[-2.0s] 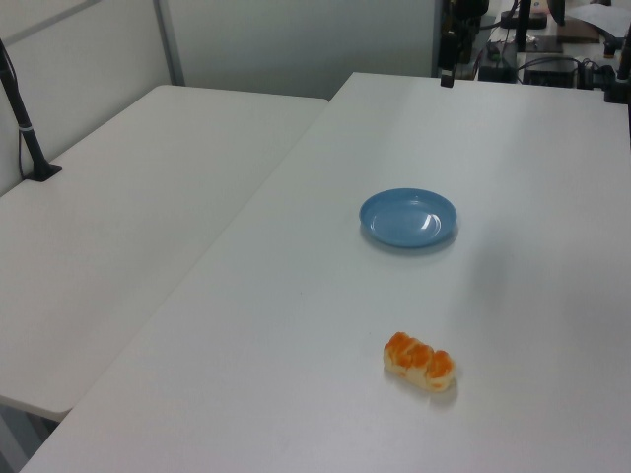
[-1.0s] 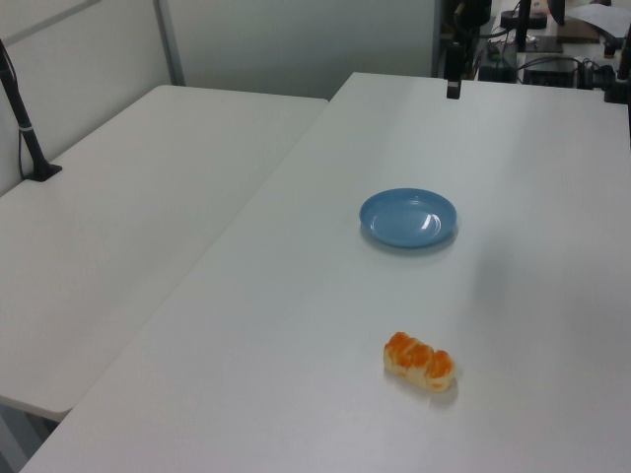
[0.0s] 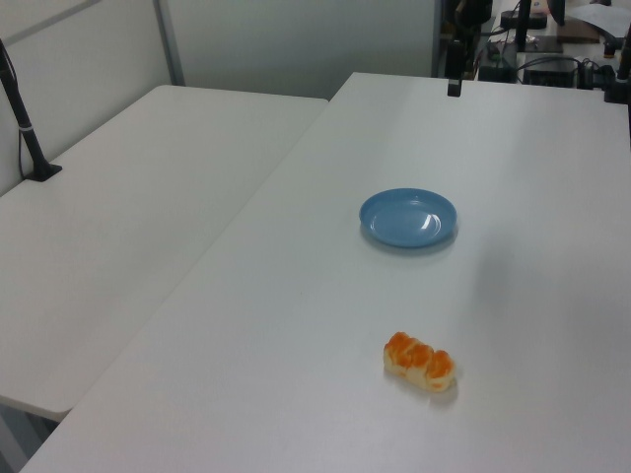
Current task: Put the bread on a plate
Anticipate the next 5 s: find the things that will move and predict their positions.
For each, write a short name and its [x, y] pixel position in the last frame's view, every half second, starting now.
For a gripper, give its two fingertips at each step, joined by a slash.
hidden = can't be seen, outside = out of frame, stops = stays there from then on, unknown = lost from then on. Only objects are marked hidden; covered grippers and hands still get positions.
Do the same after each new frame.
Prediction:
orange-topped bread roll: [419, 362] [419, 362] [419, 362] [419, 362] [419, 362] [419, 362] [419, 362] [419, 361] [421, 360] [407, 341] [382, 255]
gripper: [465, 74]/[454, 97] [470, 56]/[462, 79] [477, 57]/[470, 78] [484, 87]/[474, 105] [475, 185]/[455, 210] [461, 277]/[432, 307] [462, 317]/[433, 351] [444, 342]/[413, 378] [439, 351]/[414, 379] [419, 347]/[404, 362] [392, 253]/[378, 265]

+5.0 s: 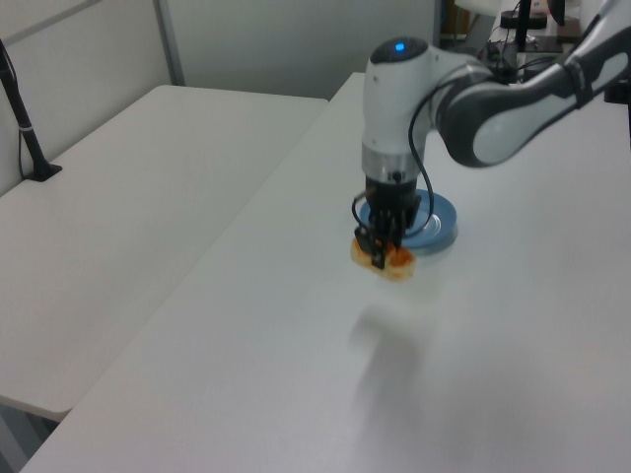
orange-topped bread roll: [383, 256] [378, 200] [383, 173] [393, 171] [404, 183] [409, 199] [409, 211] [409, 222] stops
gripper: [393, 255]/[378, 267] [387, 196]/[375, 206] [391, 167]/[379, 177] [402, 171]/[391, 181] [414, 181]/[406, 193] [415, 199]/[408, 211] [418, 194]/[404, 218] [418, 182]/[401, 207] [454, 98]/[435, 119] [489, 28]/[482, 46] [488, 16]/[479, 33]

